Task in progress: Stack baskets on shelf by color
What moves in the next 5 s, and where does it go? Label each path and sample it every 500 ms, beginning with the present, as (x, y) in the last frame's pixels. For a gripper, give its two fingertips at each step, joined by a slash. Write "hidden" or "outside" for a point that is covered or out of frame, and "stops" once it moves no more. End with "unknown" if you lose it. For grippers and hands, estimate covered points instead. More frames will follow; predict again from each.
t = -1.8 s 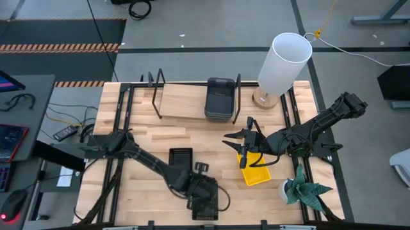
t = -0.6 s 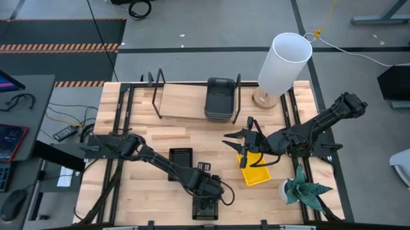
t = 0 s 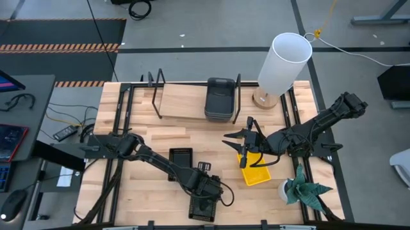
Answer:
black plastic basket: (203, 204) (203, 202) (188, 181) (182, 167) (179, 167) (177, 170) (177, 174) (176, 177) stops
black plastic basket: (181, 165) (181, 165) (181, 165) (181, 165) (178, 167) (177, 171) (177, 174) (176, 177) stops
robot's left gripper: (206, 184)/(206, 184) (206, 182)/(206, 182) (189, 165)/(189, 166) (183, 149)/(183, 150) (179, 149)/(179, 150) (179, 152)/(179, 153) (179, 160)/(179, 161) (181, 164)/(181, 165) (181, 172)/(179, 180) (179, 193)/(177, 203) (178, 192)/(175, 203)

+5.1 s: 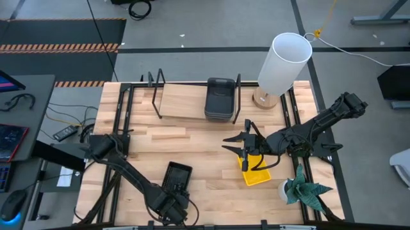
black plastic basket: (176, 179) (177, 172) (178, 156) (184, 134) (189, 114) (192, 109) (195, 106) stops
black plastic basket: (176, 180) (177, 173) (178, 157) (184, 135) (189, 115) (192, 109) (195, 107) stops
robot's left gripper: (177, 192)/(175, 201) (177, 188)/(177, 191) (177, 174)/(177, 176) (185, 149)/(185, 150) (192, 130)/(192, 131) (196, 116)/(196, 117) (200, 115)/(200, 117) (202, 112)/(202, 117) (204, 119)/(203, 127) (192, 136)/(190, 142) (179, 141)/(179, 147)
robot's right gripper: (222, 146)/(222, 141) (221, 144)/(222, 139) (221, 143)/(222, 139) (221, 143)/(222, 138) (223, 146)/(223, 140) (230, 151)/(230, 145) (234, 149)/(235, 143) (234, 149)/(235, 144) (233, 152)/(234, 146) (230, 157)/(231, 152) (216, 157)/(217, 151)

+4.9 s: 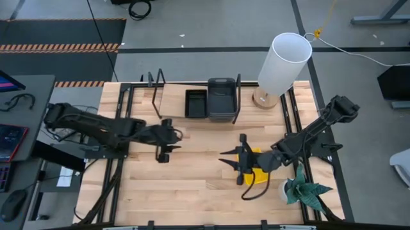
yellow plastic basket: (254, 167) (254, 167) (254, 167) (254, 167) (254, 167) (254, 167) (254, 167) (254, 167) (254, 165) (241, 164) (220, 158)
robot's left gripper: (182, 141)/(181, 147) (170, 146)/(170, 152) (160, 147)/(160, 153) (153, 148)/(152, 155) (154, 149)/(154, 155) (174, 156)/(174, 156) (168, 151)/(168, 151) (161, 142)/(161, 142) (156, 144)/(156, 144) stops
robot's right gripper: (219, 159)/(220, 154) (213, 162)/(213, 157) (233, 173)/(233, 168) (248, 187)/(249, 178) (253, 190)/(252, 180) (257, 188)/(256, 180) (260, 187)/(259, 180) (256, 185)/(255, 179) (256, 183)/(255, 181) (247, 180)/(247, 180) (220, 178)/(220, 178)

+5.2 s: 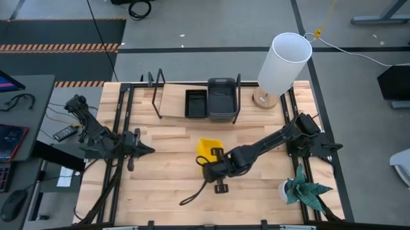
yellow plastic basket: (210, 155) (196, 131) (183, 107) (172, 103) (172, 99) stops
robot's left gripper: (155, 150)/(155, 150) (153, 152)/(153, 152) (157, 148)/(157, 148) (161, 139)/(161, 140) stops
robot's right gripper: (212, 174)/(212, 174) (192, 155)/(192, 155) (181, 128)/(181, 128) (168, 121)/(168, 121) (168, 115)/(168, 115) (170, 114)/(170, 113) (167, 111)/(167, 110) (168, 112)/(168, 111) (168, 112)/(170, 108) (168, 113)/(169, 108) (174, 112)/(175, 108)

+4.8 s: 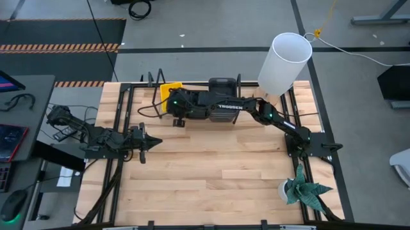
robot's left gripper: (163, 141)/(163, 141) (163, 140)/(163, 141) (163, 140)/(163, 141) (163, 140)/(163, 141) (162, 141)/(162, 142) (162, 142)/(162, 143) (162, 139)/(162, 140) (161, 133)/(161, 134) (161, 130)/(161, 130) (163, 126)/(163, 126) (163, 127)/(164, 127)
robot's right gripper: (172, 112)/(172, 107) (175, 110)/(176, 107) (173, 112)/(173, 111) (170, 115)/(170, 113) (174, 113)/(174, 110) (187, 121)/(187, 119) (204, 124)/(204, 121) (219, 131)/(218, 129) (237, 126)/(236, 123) (246, 125)/(246, 123) (253, 120)/(253, 120)

